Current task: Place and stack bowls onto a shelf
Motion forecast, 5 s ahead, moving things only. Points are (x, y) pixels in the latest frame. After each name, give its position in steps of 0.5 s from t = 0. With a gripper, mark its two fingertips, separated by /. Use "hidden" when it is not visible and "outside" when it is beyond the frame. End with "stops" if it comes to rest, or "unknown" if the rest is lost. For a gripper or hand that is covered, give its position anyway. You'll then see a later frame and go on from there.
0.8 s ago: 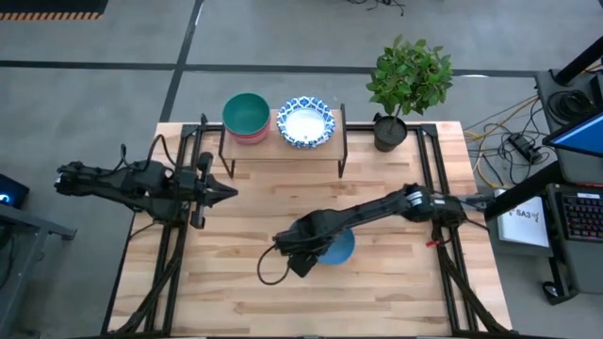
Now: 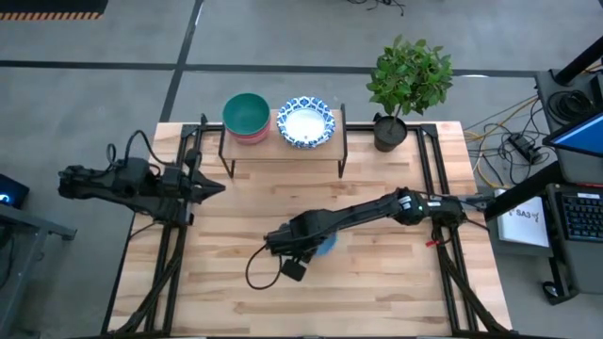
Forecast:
blue bowl: (316, 235) (252, 188) (251, 121) (255, 102) (253, 103) (248, 109) (245, 114) stops
robot's left gripper: (225, 188)/(225, 188) (215, 185)/(215, 185) (213, 184)/(213, 184) (213, 184)/(213, 184) (213, 185)/(213, 185) (213, 185)/(213, 185) (214, 185)/(214, 185) (214, 185)/(214, 185) (211, 185)/(211, 185) (207, 185)/(207, 185) (213, 188)/(213, 188)
robot's right gripper: (303, 254)/(303, 254) (260, 218)/(260, 218) (254, 146)/(254, 146) (258, 125)/(258, 125) (254, 127)/(254, 126) (252, 126)/(254, 117) (249, 121)/(250, 118) (248, 121)/(248, 121) (247, 147)/(247, 147) (263, 160)/(263, 160) (300, 171)/(300, 171)

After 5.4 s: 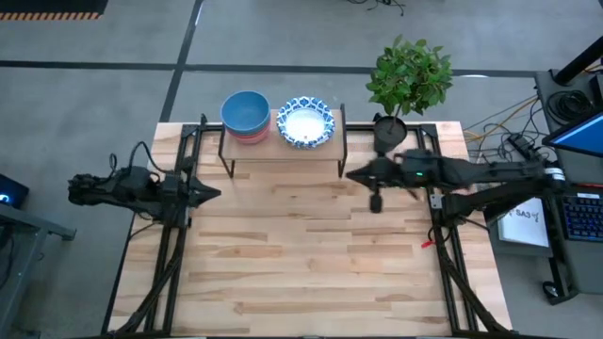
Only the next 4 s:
robot's left gripper: (220, 192)/(220, 192) (233, 201)/(233, 201) (230, 201)/(230, 201) (233, 203)/(233, 203) (237, 195)/(237, 195) (240, 197)/(240, 197) stops
robot's right gripper: (342, 174)/(342, 174) (376, 180)/(376, 180) (400, 187)/(400, 187) (390, 200)/(390, 200) (381, 208)/(381, 207) (377, 211)/(377, 211) stops

